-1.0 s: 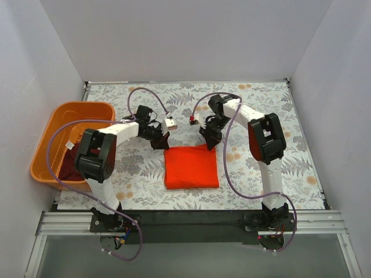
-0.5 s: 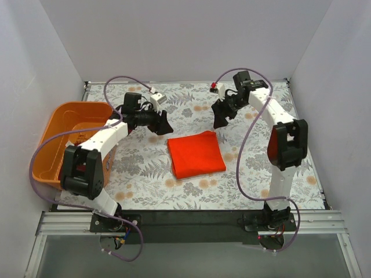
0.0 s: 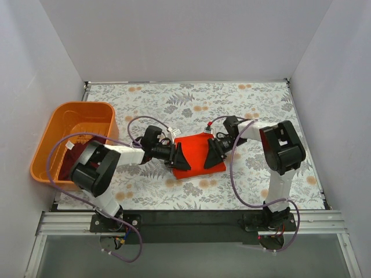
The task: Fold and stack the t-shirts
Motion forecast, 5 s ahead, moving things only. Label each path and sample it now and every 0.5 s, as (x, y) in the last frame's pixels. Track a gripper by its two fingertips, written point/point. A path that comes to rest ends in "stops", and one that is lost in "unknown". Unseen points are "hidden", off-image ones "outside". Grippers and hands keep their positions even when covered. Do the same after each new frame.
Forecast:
folded orange-red t-shirt: (198, 156) (198, 154) (197, 155) (207, 146) (259, 123) (267, 115) (265, 118) (267, 118) (268, 116) stops
robot's left gripper: (187, 169)/(191, 168) (183, 162)/(187, 160) (160, 115)/(170, 118) (153, 120)/(165, 123) (154, 121)/(165, 124) (154, 122)/(166, 125) (153, 121)/(165, 125) (153, 121)/(165, 125) (152, 120)/(164, 124) stops
robot's right gripper: (204, 167)/(206, 167) (214, 163)/(217, 164) (195, 163)/(206, 151) (206, 154)/(218, 146) (263, 132)/(277, 126) (271, 123)/(283, 119) (262, 121)/(275, 116) (237, 122)/(242, 120) (240, 118)/(245, 116) (242, 114)/(250, 110) (253, 105)/(270, 103)

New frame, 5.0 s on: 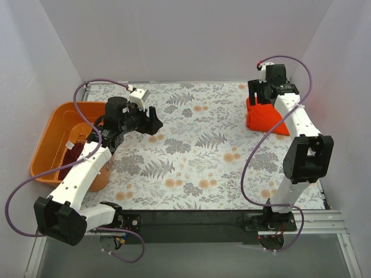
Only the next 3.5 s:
folded orange-red t-shirt: (271, 116) (270, 114) (271, 110) (271, 104) (272, 99) (272, 96) stops
robot's left gripper: (151, 119)/(163, 123) (150, 119)/(162, 124) (150, 120)/(162, 124) (150, 120)/(162, 124) (150, 121)/(162, 125) (150, 121)/(162, 125) (152, 111)/(168, 114) (146, 125)/(163, 128)
robot's right gripper: (253, 102)/(270, 100) (257, 138)/(274, 137) (260, 128)/(276, 127) (263, 120)/(279, 118) (265, 115)/(280, 112) (265, 111)/(280, 107) (267, 109)/(284, 103) (256, 121)/(271, 114)

